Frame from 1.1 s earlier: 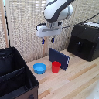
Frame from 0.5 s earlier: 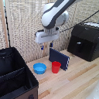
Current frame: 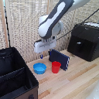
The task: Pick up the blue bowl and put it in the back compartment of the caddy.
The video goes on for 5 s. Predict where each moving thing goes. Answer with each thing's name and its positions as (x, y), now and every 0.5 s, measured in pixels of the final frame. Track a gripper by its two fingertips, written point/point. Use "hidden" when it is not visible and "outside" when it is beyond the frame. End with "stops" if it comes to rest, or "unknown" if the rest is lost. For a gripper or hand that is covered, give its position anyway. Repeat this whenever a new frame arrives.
blue bowl: (40, 68) (40, 68) (40, 68) (40, 68) (39, 69) (38, 62) (36, 52) (29, 42) (19, 31) (8, 31) (1, 42)
gripper: (50, 54)/(43, 57) (48, 60)/(42, 63) (47, 64)/(40, 67) (47, 67)/(42, 68) (45, 68)/(45, 69) (44, 61)/(44, 61) (42, 51)/(42, 51) (36, 41)/(35, 41) (27, 30)/(26, 30) (16, 30)/(16, 30) (8, 40)/(7, 40)

